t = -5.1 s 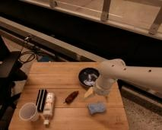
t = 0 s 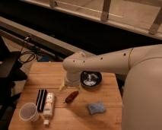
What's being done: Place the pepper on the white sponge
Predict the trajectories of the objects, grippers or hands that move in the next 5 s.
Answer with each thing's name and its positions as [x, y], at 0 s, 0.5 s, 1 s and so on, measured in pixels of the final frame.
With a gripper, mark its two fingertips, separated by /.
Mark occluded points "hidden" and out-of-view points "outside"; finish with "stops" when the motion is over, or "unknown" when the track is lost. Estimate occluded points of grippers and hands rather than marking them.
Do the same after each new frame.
dark red pepper: [72, 97] [72, 97] [72, 97] [73, 97] [73, 97] [73, 96] [73, 96] [74, 96] stops
robot's right gripper: [62, 92]/[81, 92] [62, 92]/[80, 92] [61, 93]/[79, 92] [61, 93]/[79, 93] [61, 93]/[80, 93] [62, 95]/[79, 96] [66, 100]/[82, 103] [69, 101]/[80, 104] [71, 101]/[79, 102] [73, 100]/[76, 101] [73, 98]/[76, 99]

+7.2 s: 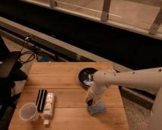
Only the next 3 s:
dark red pepper: [91, 101] [92, 101] [92, 101] [93, 104] [94, 107] [95, 110] [94, 110]
robot's right gripper: [88, 103]/[91, 104] [87, 102]/[94, 106] [88, 103]/[93, 105] [99, 107]/[100, 108] [94, 107]/[102, 113] [87, 107]/[103, 117] [89, 105]/[106, 115]

